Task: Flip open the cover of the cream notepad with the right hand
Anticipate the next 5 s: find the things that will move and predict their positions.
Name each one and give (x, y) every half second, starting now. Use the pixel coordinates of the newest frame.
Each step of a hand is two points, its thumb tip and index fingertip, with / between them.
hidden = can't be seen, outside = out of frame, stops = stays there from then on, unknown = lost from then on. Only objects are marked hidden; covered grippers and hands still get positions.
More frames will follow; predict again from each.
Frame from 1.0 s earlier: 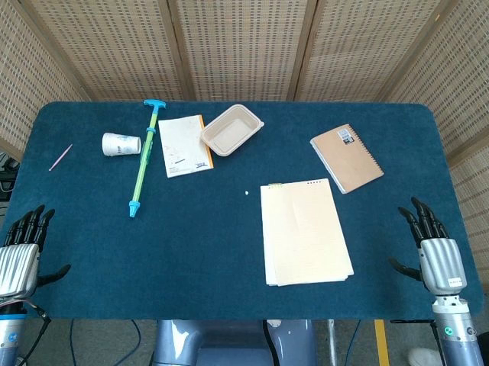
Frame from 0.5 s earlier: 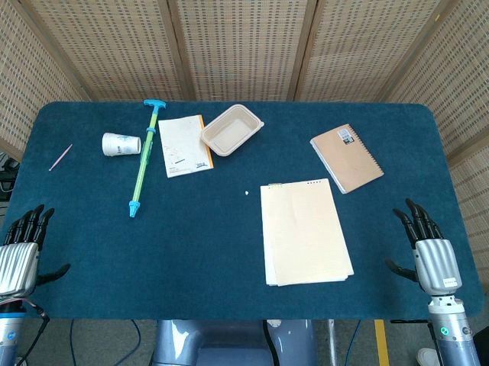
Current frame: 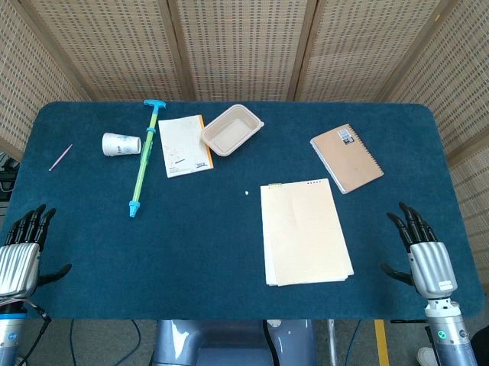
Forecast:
cream notepad: (303, 233) (303, 233) (303, 233) (303, 233) (303, 233) (303, 233) (303, 233) (303, 232) (295, 222) (289, 214) (288, 213)
right hand: (381, 264)/(387, 213) (349, 274)/(347, 225) (334, 279)/(329, 232) (331, 277)/(328, 228) (331, 281)/(326, 232) (332, 281)/(328, 233) (332, 282)/(327, 234) (332, 281)/(328, 233) (329, 269)/(323, 225) (323, 252)/(318, 214) (320, 250)/(311, 204)

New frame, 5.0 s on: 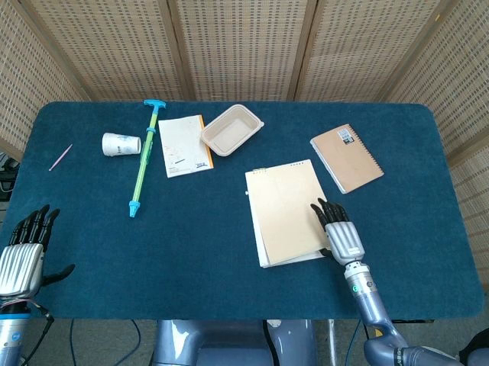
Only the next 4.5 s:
cream notepad: (288, 213) (284, 210) (291, 220) (306, 236) (315, 261) (317, 275) (320, 269) (319, 242) (312, 226) (308, 231)
right hand: (320, 250)/(311, 204) (312, 241)/(302, 217) (317, 246)/(313, 235) (338, 264)/(333, 254) (345, 295)/(339, 284) (345, 300)/(339, 292) (346, 228)/(342, 218) (345, 171)/(342, 160) (338, 171)/(337, 132) (339, 177)/(338, 126)

